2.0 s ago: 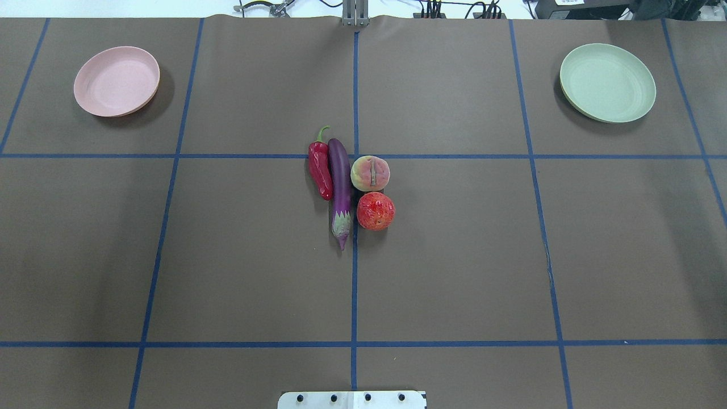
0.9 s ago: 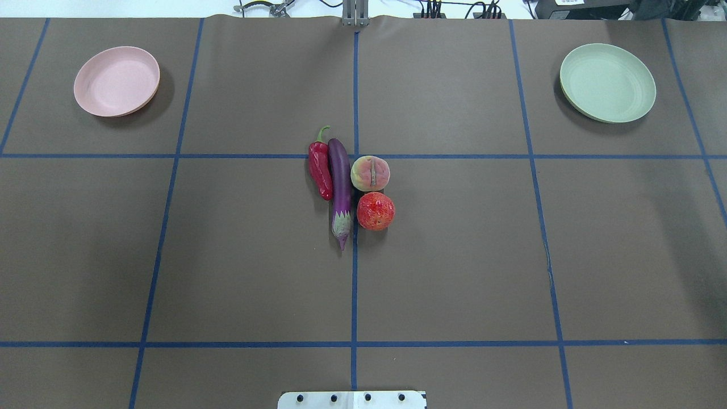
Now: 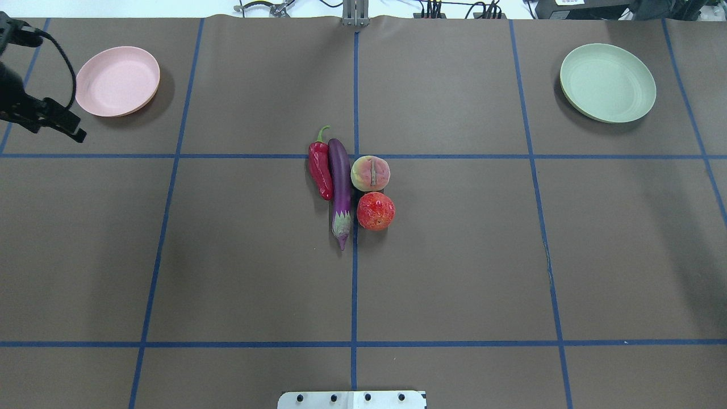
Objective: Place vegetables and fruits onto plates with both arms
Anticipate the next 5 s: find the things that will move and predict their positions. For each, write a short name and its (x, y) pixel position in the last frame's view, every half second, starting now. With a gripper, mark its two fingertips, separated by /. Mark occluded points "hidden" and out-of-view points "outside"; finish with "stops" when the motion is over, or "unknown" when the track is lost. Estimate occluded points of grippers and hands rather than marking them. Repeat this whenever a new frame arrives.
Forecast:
red chili pepper: (320, 168) (320, 168) (320, 168) (320, 168) (318, 167) (313, 166) (312, 166) (311, 163) (308, 155) (294, 120) (250, 77)
robot's left gripper: (44, 130)/(86, 139) (167, 152)/(210, 153) (254, 172)/(294, 170) (285, 175)/(322, 173) (292, 176)/(319, 174) (295, 174)/(323, 171) (299, 173)/(325, 171) (307, 176)/(319, 174) (304, 157)/(316, 155) (288, 126)/(300, 123) (252, 95)/(264, 91)
robot's right gripper: outside outside outside outside outside outside outside (726, 133)/outside (687, 107)/(726, 112) (579, 86)/(621, 95) (489, 107)/(534, 113)

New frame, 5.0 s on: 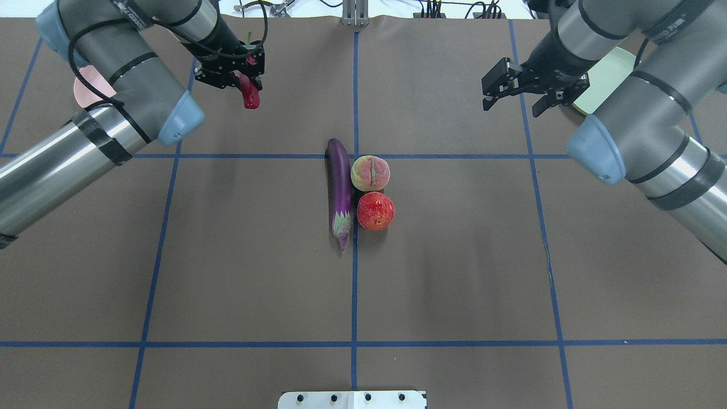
red chili pepper: (248, 75) (178, 50) (108, 33) (99, 45) (106, 62) (108, 71) stops
robot's left gripper: (249, 93)/(261, 89) (174, 60)/(186, 57) (102, 46)/(115, 45) (95, 55)/(109, 56) (101, 75)/(115, 77) (89, 78)/(121, 83) (81, 72)/(124, 79) (79, 68)/(123, 74) stops
robot's right gripper: (486, 108)/(531, 114) (430, 119)/(474, 125) (397, 129)/(440, 136) (384, 143)/(426, 148) (381, 150)/(422, 154) (368, 148)/(410, 152) (355, 156)/(396, 159) (350, 167)/(391, 168) stops

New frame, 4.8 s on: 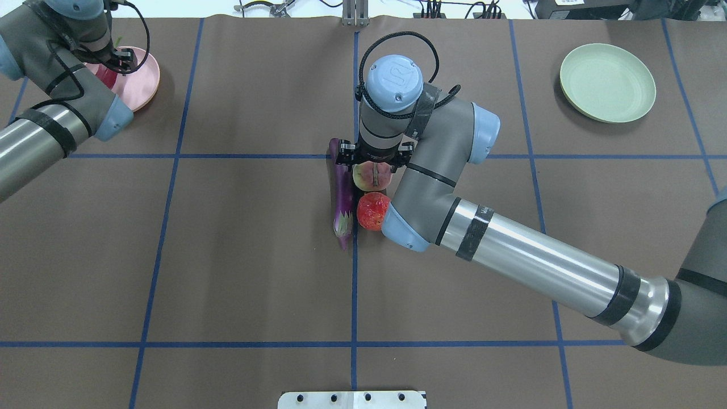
purple eggplant: (342, 192) (342, 192) (340, 192) (339, 192) (342, 192) (343, 192) (343, 192) (343, 192) (343, 192) (343, 191) (330, 158)
peach: (371, 174) (371, 174) (369, 172) (368, 162) (375, 132) (430, 87) (495, 62) (533, 57) (567, 52) (576, 50) (596, 51)
robot's left gripper: (79, 67)/(123, 73) (79, 67)/(123, 74) (80, 67)/(124, 73) (111, 65)/(154, 68) (185, 70)/(226, 64) (273, 110)/(313, 100) (310, 153)/(351, 147) (320, 176)/(360, 172) (324, 183)/(359, 181) (336, 188)/(353, 187) (323, 154)/(339, 151)
robot's right gripper: (350, 168)/(391, 169) (352, 170)/(392, 171) (353, 172)/(390, 173) (348, 162)/(383, 163) (358, 127)/(395, 131) (410, 84)/(448, 87) (475, 63)/(512, 62) (523, 56)/(560, 53) (548, 53)/(584, 50) (556, 52)/(592, 48) (577, 53)/(613, 48)

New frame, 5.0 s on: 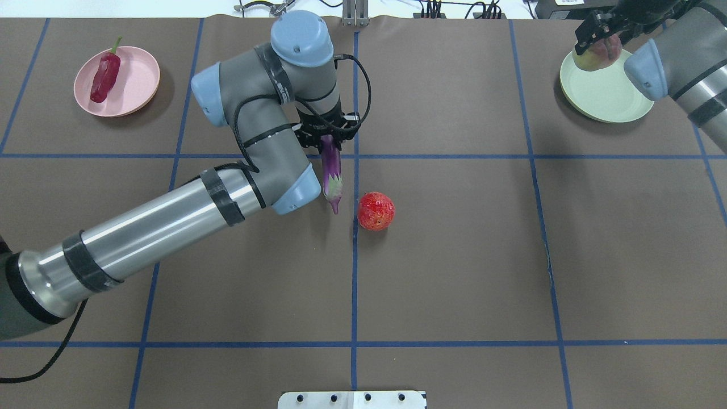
purple eggplant: (329, 157) (259, 94) (160, 61) (100, 55) (102, 63) (111, 74) (119, 84) stops
peach: (598, 51) (607, 64) (606, 78) (595, 91) (594, 92) (594, 92) hidden hidden (595, 92) stops
robot's left gripper: (321, 151)/(337, 148) (261, 90)/(278, 88) (149, 46)/(167, 48) (99, 44)/(117, 47) (92, 54)/(110, 57) (107, 73)/(123, 77) (109, 79)/(126, 84) (93, 68)/(132, 80) (86, 51)/(128, 63) (89, 44)/(131, 56) (90, 41)/(132, 53)
robot's right gripper: (578, 54)/(614, 48) (589, 67)/(624, 60) (587, 85)/(620, 75) (576, 92)/(611, 81) (559, 74)/(596, 64) (530, 66)/(571, 65) (487, 85)/(529, 89) (448, 122)/(490, 128) (404, 158)/(447, 165) (367, 179)/(410, 186) (357, 198)/(399, 203)

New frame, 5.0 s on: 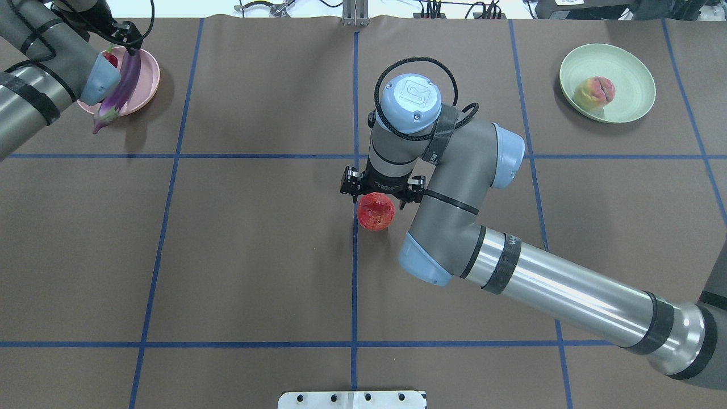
red pomegranate: (376, 211) (376, 211) (376, 211) (371, 201) (405, 143) (488, 94) (598, 51) (638, 54) (639, 59) (628, 63) (629, 67)
robot's left gripper: (90, 41)/(132, 53) (90, 41)/(132, 54) (89, 43)/(132, 55) (90, 42)/(133, 54) (101, 40)/(143, 52) (95, 59)/(136, 70) stops
robot's right gripper: (357, 199)/(399, 204) (357, 207)/(399, 212) (357, 210)/(398, 214) (355, 199)/(389, 202) (383, 143)/(419, 150) (470, 92)/(507, 95) (581, 57)/(616, 52) (626, 63)/(658, 56) (627, 69)/(657, 61) (619, 65)/(654, 57) (609, 55)/(648, 47)

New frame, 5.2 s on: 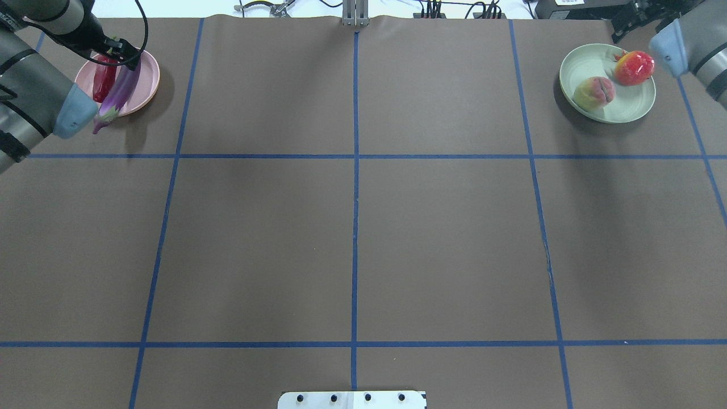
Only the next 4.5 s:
red pomegranate: (634, 68) (622, 59) stops
robot's left gripper: (91, 55)/(133, 68) (77, 61)/(116, 80) (15, 84)/(53, 104) outside outside outside outside outside outside outside
robot's right gripper: (617, 43)/(657, 36) (675, 45)/(721, 39) outside outside outside outside outside outside outside outside

